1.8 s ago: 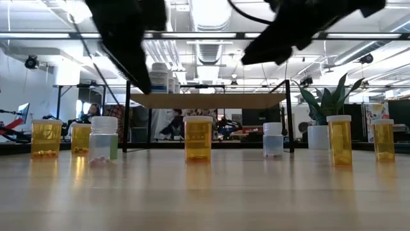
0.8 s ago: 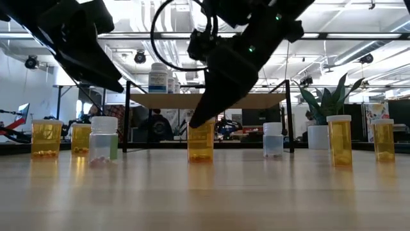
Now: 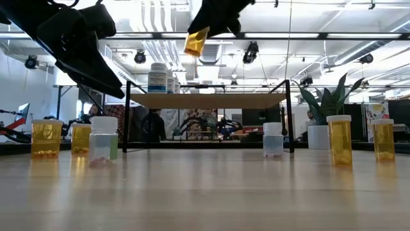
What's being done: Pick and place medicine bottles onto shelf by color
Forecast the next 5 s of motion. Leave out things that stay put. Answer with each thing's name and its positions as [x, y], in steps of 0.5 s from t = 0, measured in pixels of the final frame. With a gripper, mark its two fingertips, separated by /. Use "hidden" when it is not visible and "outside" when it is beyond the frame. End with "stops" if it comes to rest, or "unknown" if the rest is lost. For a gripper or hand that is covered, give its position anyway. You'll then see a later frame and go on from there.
amber pill bottle with white cap: [197, 39] [202, 77] [202, 89] stops
amber pill bottle with white cap: [46, 139] [46, 139] [46, 139] [46, 139] [46, 139] [46, 139] [46, 139] [48, 139] [55, 139] [33, 145] [13, 149]
robot's left gripper: [122, 95]/[120, 86] [137, 77]/[133, 66] [137, 77]/[134, 66] [137, 77]/[134, 66] [63, 80]/[48, 68] [28, 102]/[26, 102] [46, 113]/[54, 120] [44, 122]/[56, 125] [60, 121]/[67, 120] [70, 116]/[71, 116] [65, 89]/[64, 87]
robot's right gripper: [189, 40]/[194, 44] [196, 76]/[202, 77] [196, 90]/[202, 91] [196, 86]/[205, 87] [201, 58]/[208, 62] [202, 56]/[205, 63] [204, 54]/[206, 63] [204, 53]/[206, 63] [204, 50]/[205, 60] [205, 52]/[206, 62] [209, 57]/[209, 67]

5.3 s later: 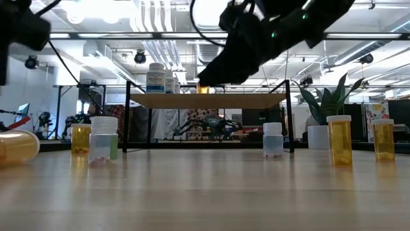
amber pill bottle with white cap: [10, 148] [20, 149] [18, 150] [56, 104] [134, 76] [161, 115] [160, 138] [155, 139] [154, 139] [170, 98] [193, 85]
clear pill bottle with green label: [104, 141] [104, 141] [104, 141] [104, 141] [104, 141] [79, 150] hidden hidden hidden hidden hidden
robot's left gripper: outside/[1, 83] outside/[38, 116] outside/[39, 148] [45, 125]/[52, 122] [143, 68]/[146, 64] [165, 120]/[167, 121] [169, 141]/[172, 146] [147, 130]/[145, 133] [109, 136]/[103, 134] [107, 143]/[104, 142] [114, 153]/[113, 154]
robot's right gripper: [195, 82]/[196, 87] [198, 100]/[197, 100] [207, 103]/[206, 104] [226, 97]/[225, 102] [218, 82]/[219, 89] [211, 69]/[213, 79] [196, 89]/[200, 97] [169, 122]/[178, 124] [141, 133]/[155, 134] [155, 107]/[162, 109] [192, 70]/[198, 73]

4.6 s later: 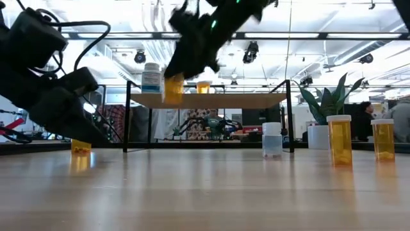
amber pill bottle with white cap: [174, 87] [198, 85] [203, 86] stops
white medicine bottle with blue label: [151, 79] [151, 79] [151, 79] [151, 79] [151, 79] [152, 79] [154, 79] [156, 79] [160, 80] stops
robot's left gripper: [109, 144]/[107, 143] [116, 154]/[115, 155] [118, 154]/[117, 154] [118, 154]/[121, 151] [92, 156]/[85, 148] [63, 93]/[71, 91] [75, 115]/[91, 117] [75, 128]/[89, 134] [69, 129]/[78, 133] [65, 128]/[67, 129] [68, 113]/[78, 112]
robot's right gripper: [165, 84]/[171, 87] [195, 76]/[201, 78] [195, 85]/[204, 87] [193, 76]/[205, 79] [186, 62]/[195, 66] [184, 87]/[193, 92] [185, 85]/[190, 91] [188, 81]/[190, 88] [188, 80]/[190, 88] [209, 86]/[207, 93] [209, 83]/[207, 90]

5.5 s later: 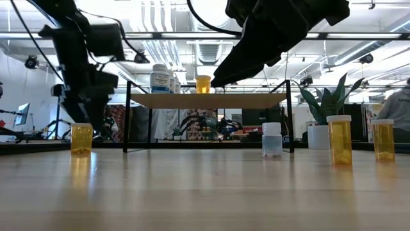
amber pill bottle with white cap: [81, 139] [81, 139] [82, 139] [115, 136] [131, 140] [143, 145] [151, 148] [153, 140] [154, 130] [155, 125] [152, 123]
robot's left gripper: [82, 125]/[97, 128] [76, 136]/[89, 143] [78, 136]/[88, 140] [101, 119]/[106, 113] [174, 117]/[181, 109] [193, 110]/[198, 105] [114, 112]/[114, 110] [124, 141]/[122, 138] [144, 110]/[134, 116] [157, 121]/[144, 137] [169, 128]/[165, 141]
robot's right gripper: [210, 83]/[207, 90] [210, 83]/[208, 90] [210, 82]/[208, 90] [238, 102]/[229, 107] [246, 123]/[240, 126] [240, 126]/[236, 129] [183, 135]/[192, 134] [132, 162]/[158, 155] [157, 147]/[167, 143] [157, 133]/[166, 132] [156, 132]/[166, 131]

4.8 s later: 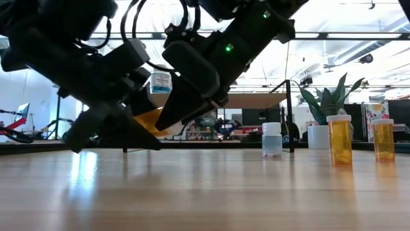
amber pill bottle with white cap: [156, 124] [146, 122] [137, 103] [138, 75] [137, 69] [135, 71] [133, 74] [131, 81] [138, 86] [179, 76] [205, 63]
robot's left gripper: [166, 126]/[160, 145] [163, 129]/[161, 137] [148, 114]/[149, 116] [155, 78]/[156, 74] [155, 77]/[154, 72] [153, 84]/[150, 79] [154, 84]/[151, 77] [151, 98]/[147, 92] [153, 98]/[146, 89] [146, 100]/[133, 98] [138, 100]/[133, 105]
robot's right gripper: [156, 132]/[165, 131] [156, 136]/[166, 133] [171, 119]/[181, 117] [178, 97]/[186, 100] [183, 88]/[180, 82] [183, 76]/[169, 60] [166, 57]/[147, 30] [147, 88]/[126, 58] [145, 91]/[133, 76] [170, 100]/[162, 93] [203, 61]/[204, 59]

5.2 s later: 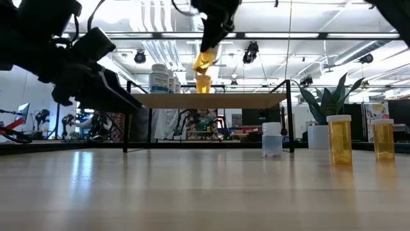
amber pill bottle with white cap: [206, 57] [205, 76] [197, 83] stops
robot's left gripper: [139, 105]/[135, 110] [145, 110]/[142, 115] [145, 108]/[143, 113] [145, 106]/[143, 108] [132, 93]/[128, 88] [107, 93]/[98, 90] [5, 123]/outside outside outside outside outside
robot's right gripper: [200, 57]/[204, 57] [201, 75]/[205, 75] [197, 75]/[202, 76] [200, 61]/[205, 63] [212, 63]/[216, 66] [204, 62]/[206, 71] [185, 90]/[187, 97] [171, 110]/[175, 111] [195, 136]/[196, 132] [202, 143]/[202, 139] [209, 147]/[209, 141]

